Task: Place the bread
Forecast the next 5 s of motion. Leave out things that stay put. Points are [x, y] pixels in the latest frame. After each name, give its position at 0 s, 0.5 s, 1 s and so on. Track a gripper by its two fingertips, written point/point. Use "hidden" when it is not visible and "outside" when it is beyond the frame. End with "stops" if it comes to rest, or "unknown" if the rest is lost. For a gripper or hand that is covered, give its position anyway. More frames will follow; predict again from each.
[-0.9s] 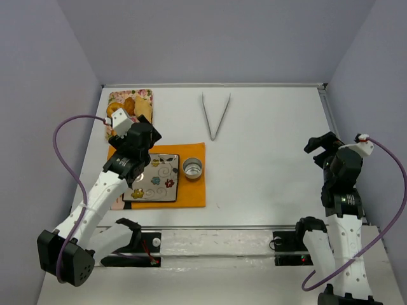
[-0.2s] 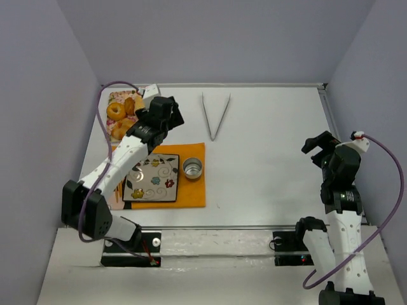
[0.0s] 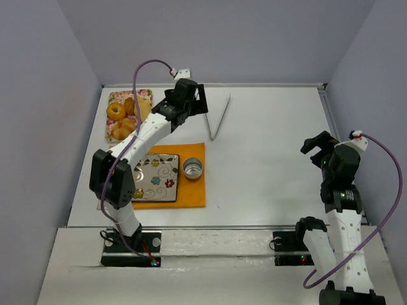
metal tongs: [216, 117] [216, 117] [216, 117] [216, 117] [216, 116] [215, 107] [195, 99] [160, 125] [150, 127] [147, 121] [147, 117]
robot's left gripper: [180, 108]/[201, 105] [204, 115]/[223, 117] [206, 122]/[224, 124] [207, 122]/[224, 124] [207, 118]/[225, 120] [214, 117]/[220, 118] [195, 97]/[201, 97] [155, 138]/[164, 135] [146, 139]/[157, 134] [142, 135]/[156, 128] [145, 127]/[154, 123]

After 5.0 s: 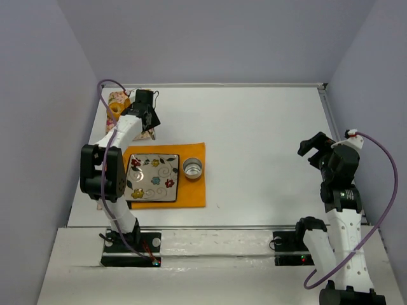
metal tongs: [147, 117] [142, 119] [144, 157] [147, 179] [146, 190] [137, 175] [140, 140] [164, 108] [179, 102] [178, 112] [178, 116]
pale oblong bread: hidden hidden [143, 143] [146, 163] [147, 170] [154, 165] [152, 170] stops
robot's left gripper: [145, 127]/[153, 124] [143, 129]/[150, 125] [144, 166]/[151, 162] [147, 192]/[154, 187] [141, 205]/[157, 195] [138, 183]/[150, 176] [134, 147]/[144, 140] [172, 103]/[181, 99] [176, 102]/[188, 98] [171, 117]/[188, 113] [149, 108]/[170, 98]

